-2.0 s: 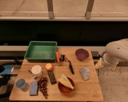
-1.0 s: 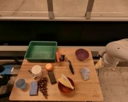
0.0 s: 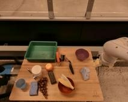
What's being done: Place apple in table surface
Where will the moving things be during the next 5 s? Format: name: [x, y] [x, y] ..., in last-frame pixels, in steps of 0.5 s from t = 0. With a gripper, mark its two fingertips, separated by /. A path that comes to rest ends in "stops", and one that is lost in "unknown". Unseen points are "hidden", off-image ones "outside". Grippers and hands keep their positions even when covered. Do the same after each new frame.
robot's right gripper: [95, 66]/[112, 67] [86, 64]/[102, 63] [72, 62]/[85, 59] [65, 64]/[78, 59] [64, 64]/[77, 59] [53, 64]/[65, 58] [45, 67]/[55, 60] [45, 67]/[56, 60] [44, 68]/[53, 61] [44, 69]/[52, 62] [45, 70]/[53, 63]

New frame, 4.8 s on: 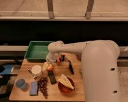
red-yellow apple: [50, 67] [49, 67] [49, 68] [49, 68] [48, 69] [50, 67] [51, 62] [53, 56] [54, 51] [54, 50] [52, 51]
robot's right gripper: [45, 70]/[53, 63] [45, 70]/[53, 64] [44, 71]/[53, 65] [45, 72]/[52, 67] [48, 70]/[50, 69] [51, 68]/[51, 67] [52, 63]/[53, 62] [54, 55]/[55, 55] [56, 51]/[56, 50] [56, 51]/[57, 51] [54, 51]/[55, 50]

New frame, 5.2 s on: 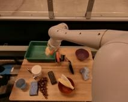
red-yellow apple: [50, 52] [51, 54] [50, 56] [50, 59] [50, 63] [49, 63] [48, 66] [48, 68] [47, 68] [48, 68] [47, 69]
robot's right gripper: [52, 52]/[53, 52] [53, 55]/[53, 55] [52, 57]/[53, 57] [51, 60]/[52, 60] [50, 64]/[51, 64] [50, 64]/[51, 64] [49, 67]/[50, 67] [49, 69]/[49, 68] [45, 69]/[52, 69] [44, 69]/[53, 68] [44, 68]/[54, 67]

